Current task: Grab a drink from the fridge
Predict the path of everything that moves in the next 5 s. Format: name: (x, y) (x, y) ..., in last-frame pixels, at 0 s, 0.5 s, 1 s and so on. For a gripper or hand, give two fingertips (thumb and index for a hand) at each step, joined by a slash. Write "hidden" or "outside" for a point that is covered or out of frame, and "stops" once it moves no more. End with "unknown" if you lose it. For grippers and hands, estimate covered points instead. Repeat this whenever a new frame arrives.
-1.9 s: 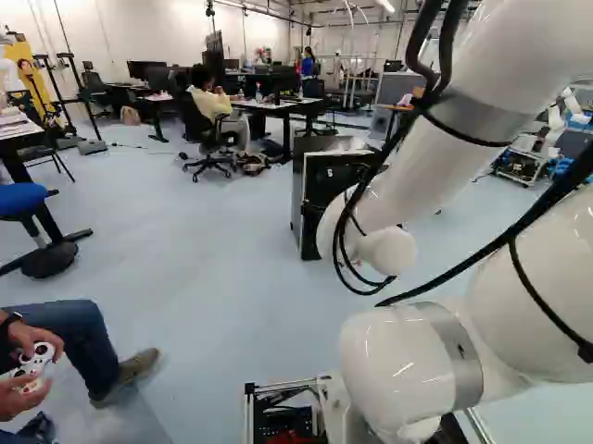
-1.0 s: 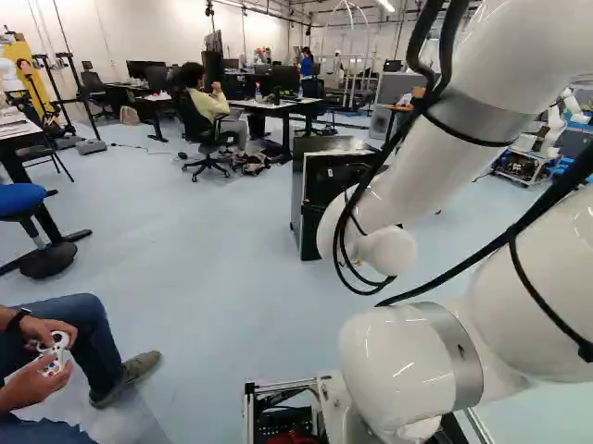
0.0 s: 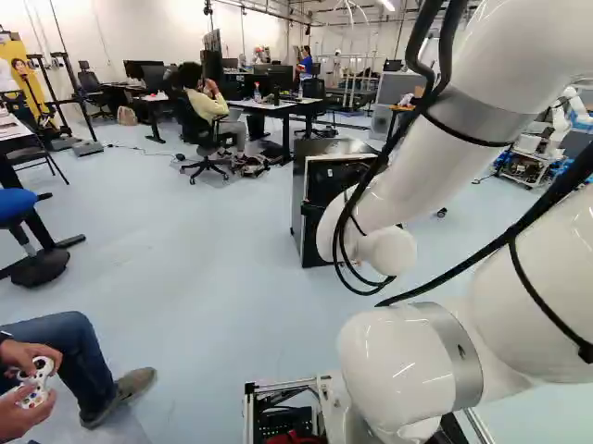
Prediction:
black mini fridge door: (340, 211) (342, 214) (344, 218) (346, 221) (347, 225) (347, 228) (347, 233) (347, 237) stops
human hand on the left: (33, 388)/(53, 392) (22, 407)/(43, 411) outside outside outside outside outside outside outside outside outside
human hand on the right: (32, 372)/(56, 371) (20, 392)/(44, 389) (7, 409)/(31, 409) (1, 428)/(19, 429) outside outside outside outside outside outside outside

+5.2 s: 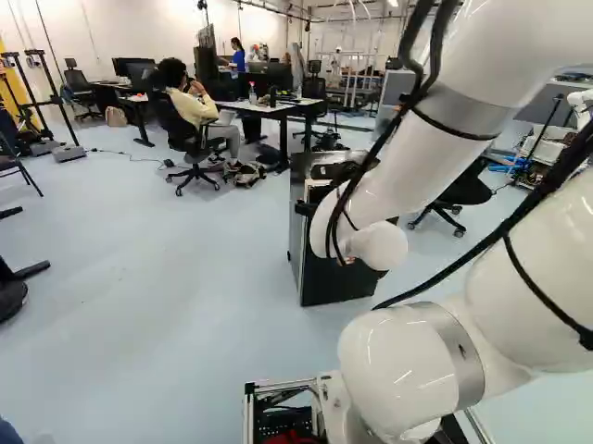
robot's right gripper: (300, 201)/(340, 199) (293, 195)/(332, 195) (291, 189)/(330, 194) (290, 191)/(327, 198) (289, 193)/(326, 202) (290, 195)/(325, 205) (291, 194)/(325, 205) (295, 194)/(328, 206) (293, 192)/(324, 205) (295, 190)/(325, 203) (300, 189)/(329, 203)

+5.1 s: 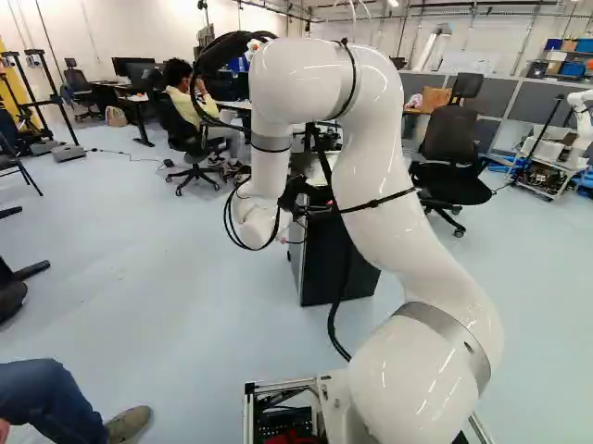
black mini fridge door: (347, 241) (348, 242) (349, 244) (349, 246) (350, 248) (352, 252) (355, 257) (359, 262) (366, 267) (374, 272) (383, 276)
robot's right gripper: (301, 188)/(330, 203) (307, 188)/(336, 203) (312, 188)/(341, 203) (314, 193)/(344, 209) (318, 200)/(349, 216) (324, 205)/(356, 221) (332, 212)/(365, 229) (341, 221)/(377, 239) (356, 226)/(394, 247) (374, 231)/(414, 255) (392, 237)/(433, 265)

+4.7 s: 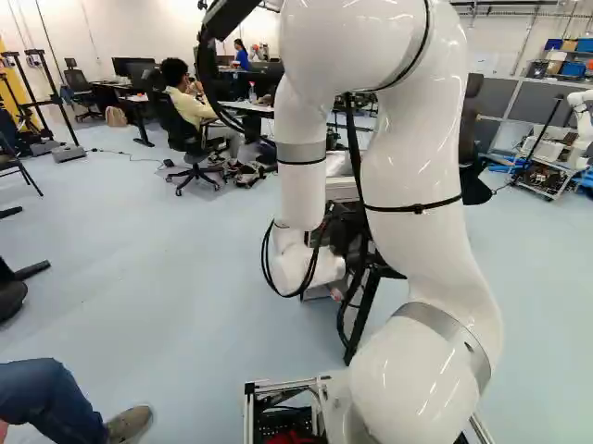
black mini fridge door: (377, 274) (386, 277) (399, 279) (412, 279) (425, 276) (434, 273) (440, 270) stops
robot's right gripper: (382, 234)/(422, 259) (398, 238)/(439, 267) (416, 240)/(453, 273) (434, 239)/(464, 276) (451, 237)/(473, 275) (466, 237)/(480, 275) (479, 237)/(487, 275) (490, 237)/(492, 275) (485, 236)/(493, 273) (465, 226)/(490, 261) (448, 219)/(484, 250)

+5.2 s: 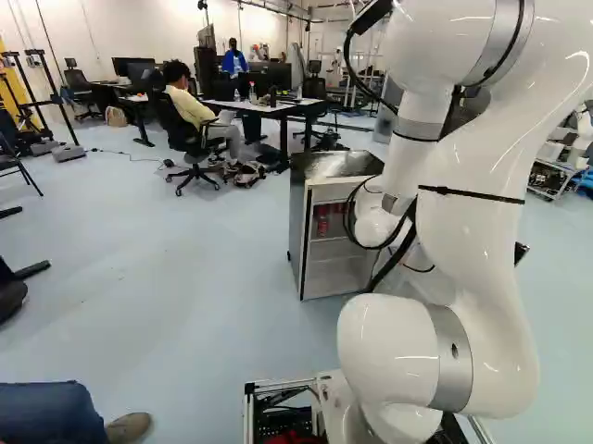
robot's right gripper: (443, 217)/(482, 246) (431, 213)/(474, 237) (412, 207)/(456, 226) (388, 201)/(430, 213) (364, 207)/(402, 214) (342, 213)/(377, 216) (335, 216)/(368, 217) (333, 219)/(363, 220) (331, 224)/(359, 224) (327, 227)/(354, 227) (324, 226)/(349, 225)

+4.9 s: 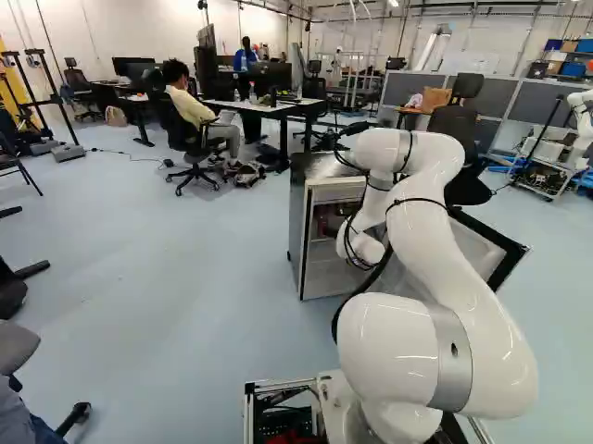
robot's right gripper: (325, 227)/(350, 225) (321, 227)/(346, 225) (318, 228)/(343, 225) (319, 228)/(340, 225) (320, 228)/(338, 225) (316, 227)/(334, 224) (314, 225)/(331, 222) (313, 229)/(331, 225) (313, 224)/(330, 221) (315, 223)/(327, 221) (317, 221)/(325, 220)

